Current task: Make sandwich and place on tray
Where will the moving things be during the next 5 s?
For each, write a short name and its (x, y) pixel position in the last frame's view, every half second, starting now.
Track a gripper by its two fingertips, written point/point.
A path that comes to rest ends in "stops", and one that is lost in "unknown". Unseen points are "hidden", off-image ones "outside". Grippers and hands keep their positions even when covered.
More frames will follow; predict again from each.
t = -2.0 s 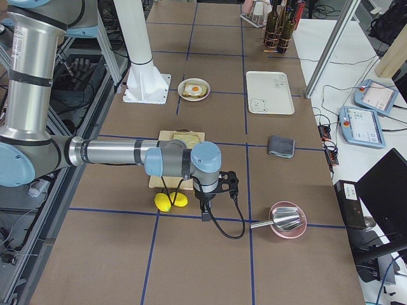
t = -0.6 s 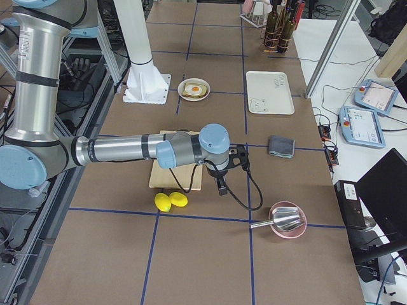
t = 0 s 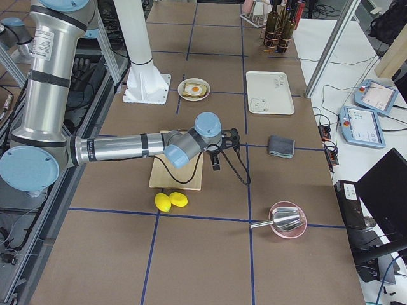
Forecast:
plain bread slice: hidden hidden hidden (185, 142) (185, 142) (185, 142) (185, 141) (189, 125) (192, 108) (193, 95) (194, 83)
robot's right gripper: (214, 147)/(217, 166) (205, 138)/(205, 155) (193, 141)/(193, 154) (188, 144)/(188, 153) (186, 147)/(187, 155) (186, 149)/(187, 155) (187, 150)/(187, 151) (187, 136)/(187, 137) (194, 114)/(194, 115) (199, 92)/(199, 93) (193, 83)/(193, 84)

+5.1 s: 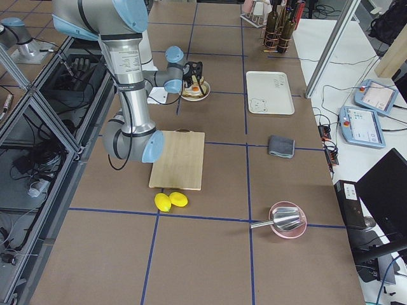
robot's left gripper: outside outside outside outside outside outside outside (233, 9)/(229, 12) (221, 30)/(219, 32) (204, 52)/(204, 55) (198, 67)/(199, 70)
robot's right gripper: (192, 84)/(192, 84) (193, 87)/(193, 88) (195, 89)/(195, 90) (197, 84)/(195, 96) (209, 86)/(208, 98) (225, 101)/(228, 115) (225, 142)/(232, 159) (211, 180)/(217, 202) (209, 188)/(211, 211) (221, 188)/(223, 211) (225, 183)/(228, 205)

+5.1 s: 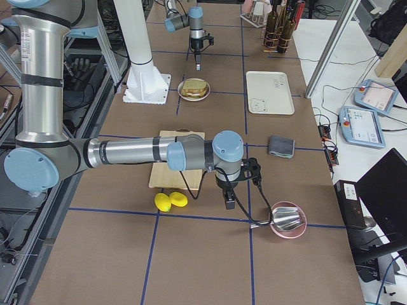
plain bread slice: (195, 86) (195, 86) (195, 86) (195, 86) (195, 86) (201, 84) (213, 77) (234, 74) (253, 74) (267, 79) (269, 81)
white round plate: (194, 90) (194, 90) (194, 90) (194, 90) (195, 90) (200, 88) (213, 82) (233, 78) (253, 78) (266, 83) (268, 85)
bread slice with fried egg: (194, 90) (194, 90) (194, 90) (194, 90) (195, 90) (200, 89) (213, 82) (234, 79) (253, 79) (267, 84) (269, 86)
robot's left gripper: (198, 68)/(199, 71) (195, 74)/(196, 77) (195, 77)/(195, 81) (195, 80)/(195, 82) (195, 82)/(195, 82) (197, 80)/(197, 80) (210, 74)/(210, 74) (229, 68)/(229, 68) (251, 69)/(251, 69) (262, 74)/(263, 74) (265, 77)/(265, 77)

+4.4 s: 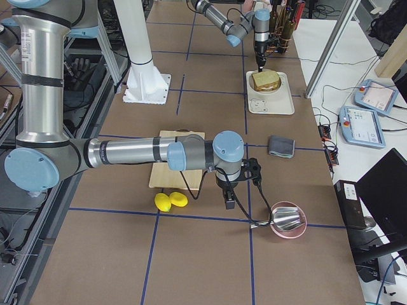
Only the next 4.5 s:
white round plate: (265, 82) (267, 85) (269, 87) stops
robot's left gripper: (261, 73)/(261, 73) (265, 76)/(265, 76) (266, 76)/(267, 78) (266, 71)/(269, 75) (260, 60)/(261, 65) (249, 41)/(248, 45) (245, 16)/(241, 23) outside/(235, 3) outside outside
robot's right gripper: (225, 183)/(228, 205) (225, 183)/(228, 205) (224, 183)/(228, 205) (224, 183)/(227, 205) (223, 186)/(227, 208) (221, 190)/(225, 211) (219, 190)/(223, 212) (216, 189)/(219, 211) stops

